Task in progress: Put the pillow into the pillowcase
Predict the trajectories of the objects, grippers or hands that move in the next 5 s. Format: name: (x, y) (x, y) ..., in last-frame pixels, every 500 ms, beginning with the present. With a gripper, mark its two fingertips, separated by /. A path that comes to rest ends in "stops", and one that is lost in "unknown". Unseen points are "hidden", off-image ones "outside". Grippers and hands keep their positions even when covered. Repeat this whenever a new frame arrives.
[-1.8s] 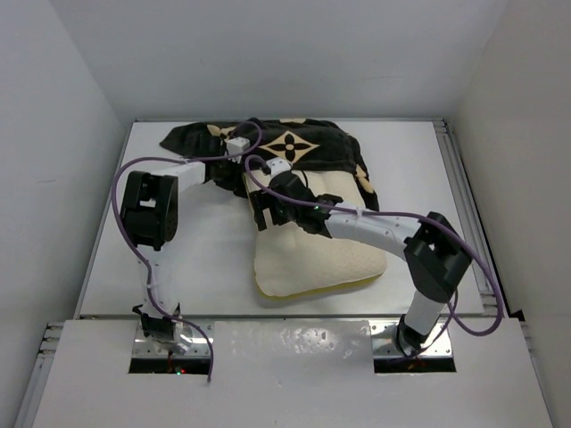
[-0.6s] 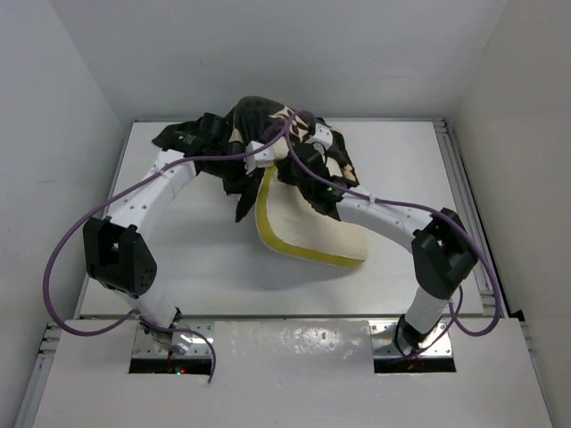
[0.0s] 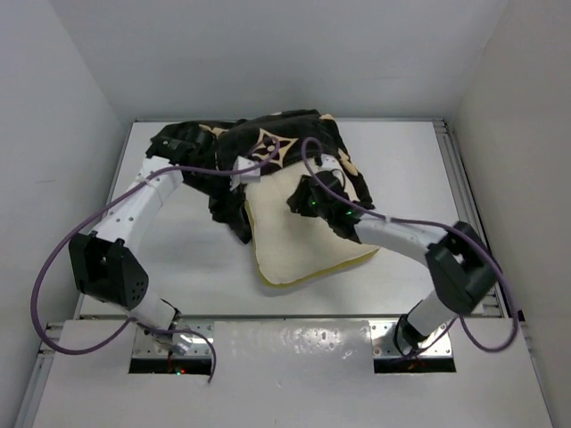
cream pillow with yellow edge: (306, 219) (306, 219) (301, 219) (300, 219) (303, 227) (305, 241) (304, 247) (303, 247) (295, 244) (277, 238) (267, 234)
black flower-patterned pillowcase: (259, 156) (257, 156) (255, 156) (260, 157) (257, 167) (241, 189) (239, 198) (239, 198) (235, 194) (227, 187) (224, 183)
left gripper: (239, 235)/(247, 226) (287, 189)/(312, 170) (297, 171)/(311, 161) (303, 172)/(311, 167) (303, 182)/(310, 177) (294, 189)/(301, 185) (291, 187)/(298, 182) (296, 192)/(303, 188) (296, 195)/(303, 191) (294, 198)/(301, 194) (296, 200)/(303, 196)
right gripper: (292, 210)/(288, 201) (342, 192)/(351, 170) (335, 202)/(341, 191) (331, 192)/(330, 186) (330, 184)/(331, 170) (341, 200)/(354, 177) (363, 232)/(383, 209) (366, 263)/(368, 238) (355, 266)/(342, 246) (326, 238)/(323, 232) (314, 230)/(310, 223)

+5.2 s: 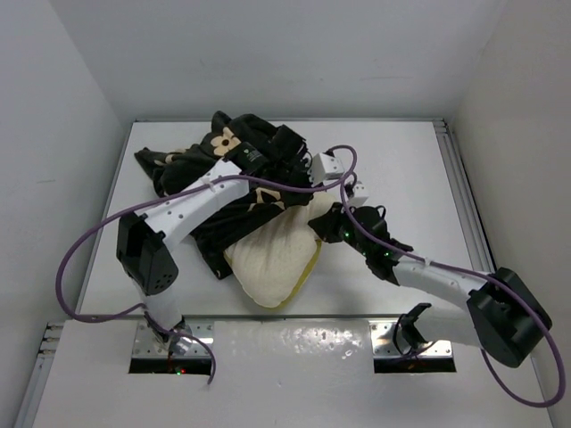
cream pillow with yellow edge: (266, 234) (265, 237) (275, 226) (277, 224) (274, 220) (268, 214) (261, 203) (255, 182) (263, 191) (266, 201) (267, 202)
black flower-patterned pillowcase: (225, 180) (225, 186) (220, 176) (219, 174) (219, 169) (219, 161) (217, 153) (209, 149) (207, 166) (202, 169) (202, 169)
left gripper: (298, 203)/(305, 199) (283, 182)/(290, 178) (278, 207)/(302, 185) (214, 227)/(231, 214) (202, 245)/(215, 234) (197, 230)/(206, 223) (198, 218)/(204, 213) (208, 212)/(215, 206) (207, 256)/(234, 243) (239, 194)/(261, 179) (259, 174)/(280, 156)
right gripper: (312, 229)/(309, 222) (304, 242)/(300, 235) (329, 241)/(320, 225) (293, 255)/(280, 224) (260, 268)/(242, 238) (238, 262)/(223, 232) (232, 241)/(221, 218) (252, 198)/(249, 189) (256, 210)/(253, 201) (297, 210)/(291, 194) (316, 199)/(324, 177)

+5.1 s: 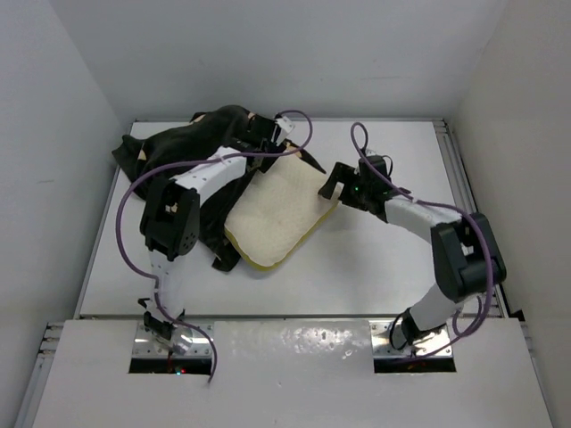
cream pillow with yellow edge: (267, 202) (254, 209) (246, 218) (248, 206) (249, 203) (249, 203) (250, 194) (257, 109) (254, 93) (258, 86) (258, 79)
black flower-patterned pillowcase: (202, 169) (203, 162) (219, 163) (214, 158) (212, 157) (212, 157) (217, 155) (258, 141) (264, 160) (259, 154) (254, 121)
left gripper: (264, 171)/(285, 152) (273, 174)/(279, 169) (272, 191)/(279, 187) (196, 204)/(209, 193) (179, 268)/(203, 244) (191, 265)/(209, 239) (184, 233)/(190, 228) (157, 134)/(158, 128) (141, 99)/(140, 92) (121, 75)/(119, 66) (98, 37)/(94, 28)
right gripper: (320, 195)/(334, 172) (302, 212)/(299, 206) (295, 214)/(290, 207) (332, 198)/(327, 191) (314, 160)/(326, 137) (311, 178)/(312, 153) (325, 184)/(323, 177) (374, 96)/(372, 90) (390, 86)/(388, 80) (401, 90)/(399, 83) (419, 65)/(418, 58)

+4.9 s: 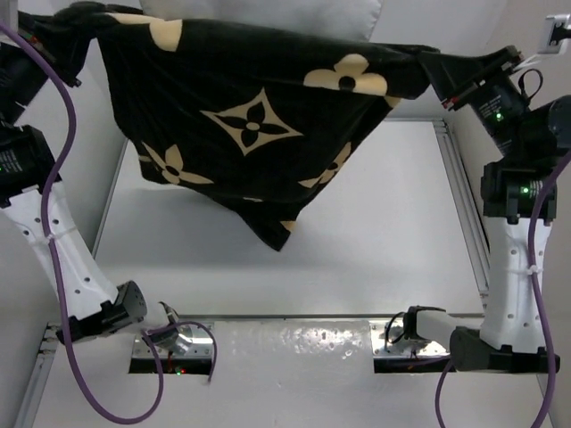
cream pillow with yellow edge: (254, 71) (270, 104) (255, 141) (212, 172) (202, 183) (216, 185) (218, 185) (220, 186) (248, 175) (271, 124) (269, 122)
black flower-patterned pillowcase: (250, 116) (266, 135) (245, 174) (209, 212) (207, 229) (220, 234) (221, 235) (224, 235) (241, 220) (269, 146) (266, 129)
left gripper: (87, 29)/(84, 20) (128, 64)/(125, 55) (140, 76)/(138, 67) (147, 101)/(145, 92) (164, 137)/(162, 129) (173, 147)/(171, 138) (177, 143)/(176, 134) (180, 143)/(178, 134) (171, 126)/(169, 117) (146, 65)/(143, 56) (149, 52)/(147, 43)
right gripper: (420, 60)/(418, 53) (417, 82)/(415, 76) (430, 75)/(429, 69) (379, 123)/(378, 119) (303, 174)/(293, 166) (290, 193)/(273, 178) (290, 211)/(280, 195) (295, 212)/(293, 206) (348, 134)/(346, 128) (407, 51)/(405, 43) (416, 60)/(415, 53)

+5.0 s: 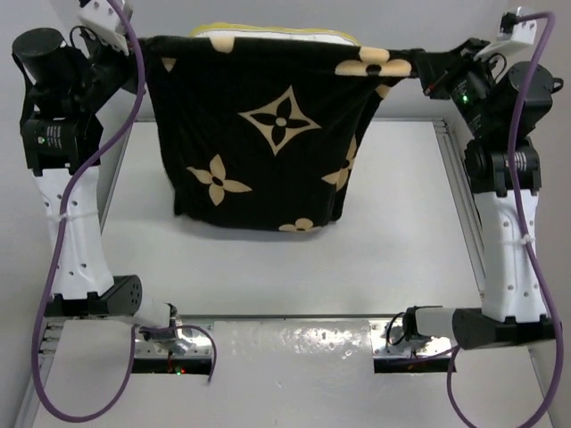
cream pillow with yellow edge: (269, 121) (275, 133) (278, 143) (271, 156) (269, 153) (232, 170) (197, 189) (181, 170) (171, 201) (185, 216) (193, 218)
black flower-patterned pillowcase: (266, 128) (275, 132) (280, 137) (272, 154) (271, 146) (226, 162) (191, 180) (180, 166) (171, 193) (182, 207) (188, 209)
left gripper: (150, 53)/(147, 44) (140, 47)/(137, 38) (124, 56)/(120, 47) (115, 75)/(110, 67) (139, 43)/(135, 34) (95, 49)/(92, 41) (169, 74)/(165, 65) (209, 84)/(205, 75) (198, 83)/(195, 74) (208, 102)/(205, 93) (219, 114)/(215, 105)
right gripper: (416, 61)/(414, 53) (428, 53)/(427, 46) (440, 61)/(438, 54) (439, 100)/(437, 93) (451, 40)/(450, 33) (540, 46)/(544, 41) (357, 131)/(356, 128) (286, 189)/(279, 170) (293, 248)/(277, 236) (264, 187)/(277, 162) (235, 151)/(241, 116)

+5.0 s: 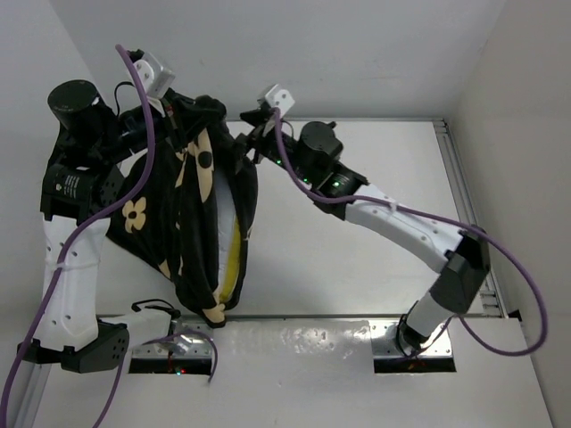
cream pillow with yellow edge: (193, 218) (191, 217) (190, 215) (184, 196) (178, 181) (175, 179) (166, 175) (168, 163) (214, 146) (244, 140) (257, 153)
black flower-patterned pillowcase: (188, 210) (186, 208) (186, 206) (178, 188) (171, 174) (170, 172) (163, 169) (166, 161) (215, 147) (244, 136) (256, 146)
left gripper: (219, 114)/(215, 105) (220, 116)/(216, 107) (203, 103)/(198, 95) (174, 69)/(169, 62) (151, 39)/(145, 34) (147, 32)/(141, 26) (141, 30)/(135, 25) (134, 36)/(128, 31) (144, 54)/(139, 47) (120, 32)/(114, 25) (114, 18)/(108, 11)
right gripper: (236, 152)/(241, 116) (231, 149)/(233, 124) (239, 147)/(250, 119) (248, 220)/(241, 197) (251, 279)/(230, 260) (229, 278)/(216, 257) (214, 256)/(206, 245) (240, 228)/(235, 221) (312, 120)/(310, 113) (368, 78)/(366, 70) (388, 73)/(386, 65)

